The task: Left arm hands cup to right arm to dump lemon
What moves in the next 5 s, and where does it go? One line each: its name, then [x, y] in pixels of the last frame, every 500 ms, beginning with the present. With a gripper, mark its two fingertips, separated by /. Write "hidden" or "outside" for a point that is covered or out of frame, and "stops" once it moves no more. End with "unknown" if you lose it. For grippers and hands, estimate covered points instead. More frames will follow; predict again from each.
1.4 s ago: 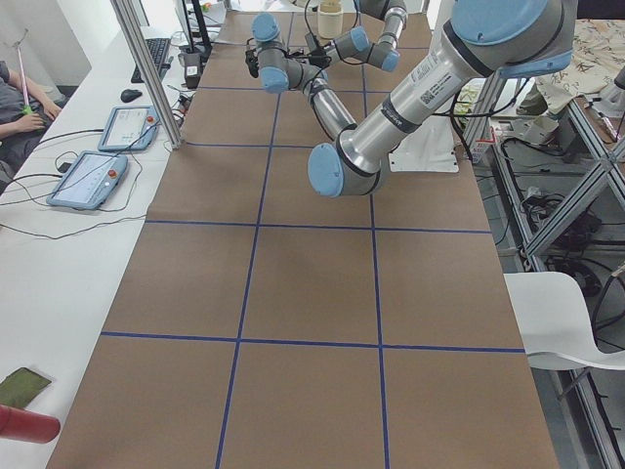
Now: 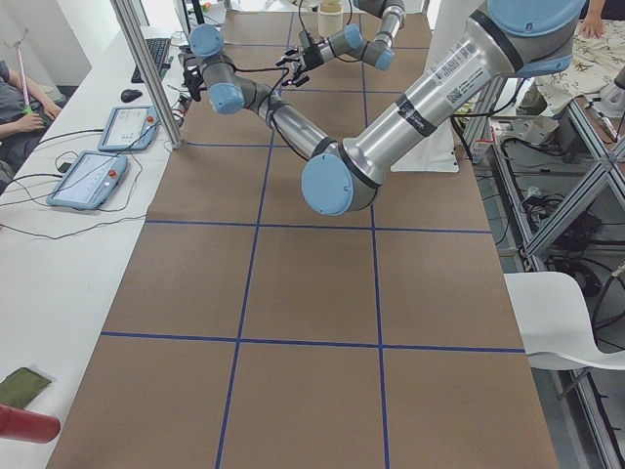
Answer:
white mug: hidden hidden hidden [217, 218] [252, 250] [269, 260] [281, 264] [288, 266] stops
robot's left gripper: [232, 103]/[232, 102] [205, 134]/[204, 133] [188, 177]/[189, 176] [216, 224]/[217, 223] [251, 258]/[251, 257] [269, 269]/[269, 268] [279, 267]/[279, 266] [288, 271]/[289, 264] [287, 264]/[292, 239] [254, 263]/[261, 238] [225, 303]/[241, 276]
robot's right gripper: [281, 84]/[276, 65] [268, 74]/[262, 58] [266, 49]/[261, 35] [271, 21]/[266, 11] [285, 13]/[282, 4] [297, 16]/[294, 7] [299, 17]/[297, 9] [300, 18]/[297, 10] [301, 17]/[299, 9] [302, 12]/[300, 3] [311, 7]/outside

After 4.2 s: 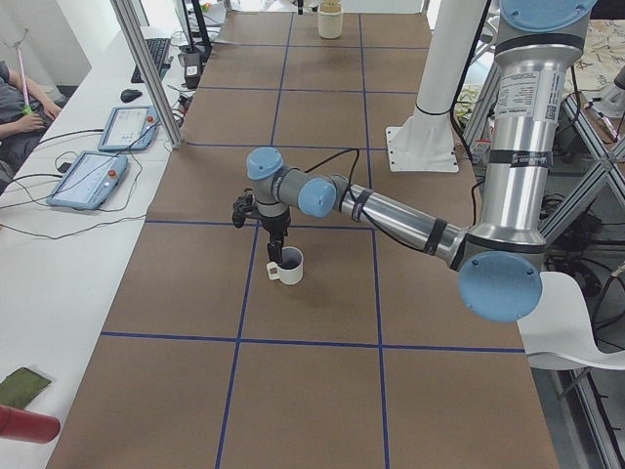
robot's left gripper: [279, 262]/[284, 237] [240, 272]/[250, 246] [224, 319]/[242, 290] [239, 346]/[256, 314] [242, 343]/[256, 309] [243, 343]/[257, 310] [244, 344]/[257, 310] [257, 345]/[270, 311] [266, 340]/[278, 306] stops
robot's right gripper: [302, 16]/[300, 7] [303, 9]/[302, 1] [316, 8]/outside [321, 13]/[320, 5] [319, 9]/[318, 2] [313, 2]/outside [312, 1]/outside [311, 0]/outside [310, 0]/outside [308, 0]/outside [303, 1]/outside

